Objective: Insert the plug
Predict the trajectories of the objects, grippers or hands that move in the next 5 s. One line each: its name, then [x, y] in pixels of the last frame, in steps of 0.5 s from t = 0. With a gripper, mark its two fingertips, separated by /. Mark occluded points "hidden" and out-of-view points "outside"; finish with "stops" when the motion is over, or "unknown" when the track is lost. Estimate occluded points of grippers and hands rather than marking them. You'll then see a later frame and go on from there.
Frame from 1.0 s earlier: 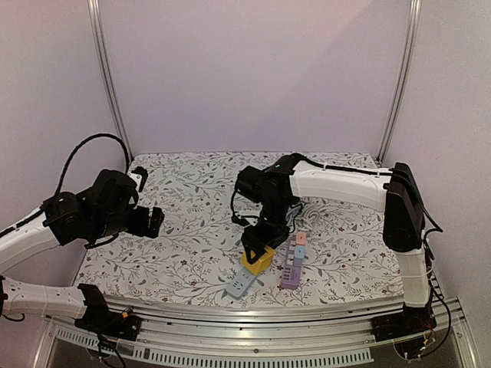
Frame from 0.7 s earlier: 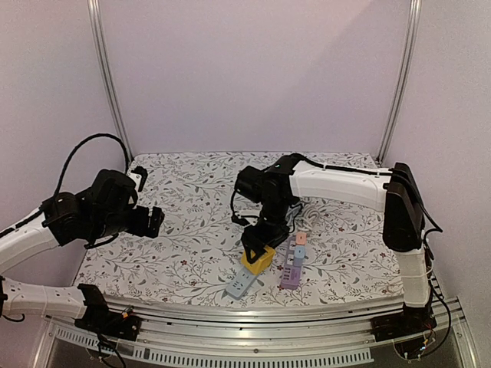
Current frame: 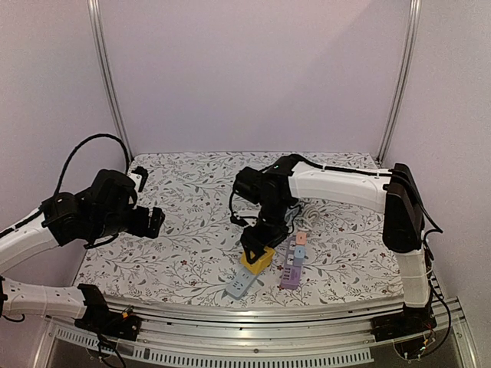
robot's right gripper: [250, 263]/[265, 253] [250, 263]/[265, 253] [250, 264]/[265, 254] [248, 264]/[265, 255] [248, 267]/[264, 255] [250, 269]/[266, 256] [247, 267]/[262, 255] [251, 269]/[266, 256] [251, 270]/[264, 255] stops

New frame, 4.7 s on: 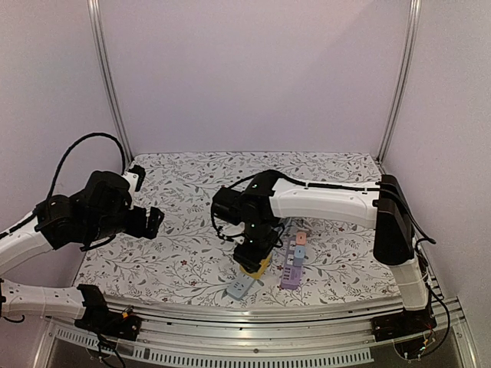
robot's left gripper: [133, 207]/[164, 216] [133, 207]/[164, 217] [134, 208]/[165, 218] [134, 208]/[165, 217] [134, 207]/[164, 217] [135, 208]/[166, 219] [136, 209]/[167, 219] [136, 208]/[166, 220] [124, 192]/[156, 202] [110, 178]/[144, 187] [88, 182]/[121, 183]
robot's right gripper: [251, 273]/[262, 257] [251, 275]/[263, 259] [251, 275]/[263, 260] [250, 275]/[262, 260] [248, 272]/[261, 257] [243, 272]/[265, 248] [232, 242]/[259, 219] [226, 198]/[259, 180] [289, 166]/[322, 166] [346, 158]/[373, 175] [356, 168]/[381, 190]

